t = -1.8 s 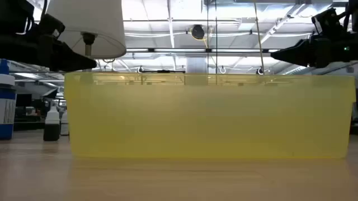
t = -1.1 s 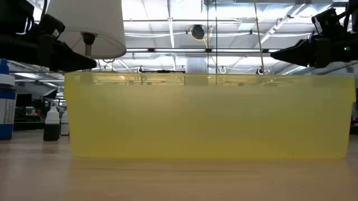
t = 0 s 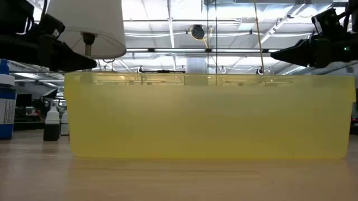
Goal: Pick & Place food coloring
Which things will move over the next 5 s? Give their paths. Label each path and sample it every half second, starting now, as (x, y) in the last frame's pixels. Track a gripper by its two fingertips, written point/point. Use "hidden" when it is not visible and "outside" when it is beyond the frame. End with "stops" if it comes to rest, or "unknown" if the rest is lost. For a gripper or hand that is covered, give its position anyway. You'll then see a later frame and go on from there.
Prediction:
robot's right gripper: (273, 51)/(273, 50) (273, 51)/(273, 50) (273, 51)/(273, 50) (273, 51)/(273, 50) (273, 52)/(273, 50) (273, 52)/(273, 50) (273, 52)/(273, 50) (273, 52)/(273, 50) (273, 52)/(273, 50) (273, 42)/(272, 50) (279, 22)/(274, 35)

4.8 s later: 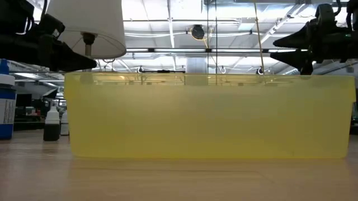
robot's right gripper: (273, 41)/(272, 50) outside outside outside outside outside outside outside outside outside outside

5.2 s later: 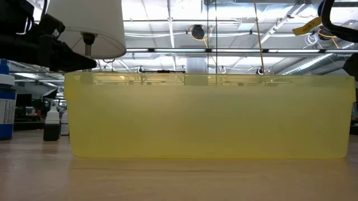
dark food coloring bottle with red cap: hidden hidden hidden (288, 32) (244, 30) (212, 28) hidden hidden hidden hidden hidden
robot's right gripper: outside outside outside (314, 56)/(311, 60) outside (235, 71)/(232, 73) (263, 120)/(259, 119) (260, 120)/(253, 117) (260, 112)/(250, 109) (288, 57)/(282, 57) (302, 65)/(303, 62)

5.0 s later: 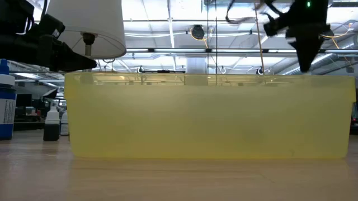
robot's right gripper: (302, 65)/(303, 62) (312, 99)/(314, 97) (316, 103)/(318, 102) (317, 112)/(319, 109) (315, 116)/(316, 114) (320, 119)/(321, 117) (321, 119)/(321, 117) (318, 117)/(319, 115) (317, 116)/(318, 113) (317, 115)/(317, 114) (282, 81)/(281, 82)

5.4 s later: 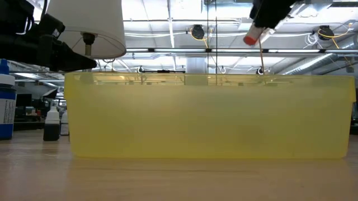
robot's right gripper: (253, 25)/(252, 29) (282, 92)/(277, 92) (283, 106)/(278, 106) (290, 112)/(279, 112) (292, 91)/(279, 94) (294, 50)/(289, 50) (296, 84)/(294, 82) (301, 109)/(300, 108) (298, 115)/(297, 114) (300, 118)/(299, 116) (297, 118)/(297, 117)

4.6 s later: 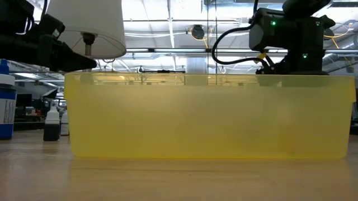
robot's right gripper: (300, 118)/(299, 116) (297, 118)/(297, 117) (297, 117)/(297, 117) (301, 118)/(300, 117) (300, 118)/(300, 117) (300, 118)/(300, 117) (265, 74)/(264, 75) outside (258, 98)/(253, 98) (257, 115)/(248, 113) (264, 111)/(249, 109)

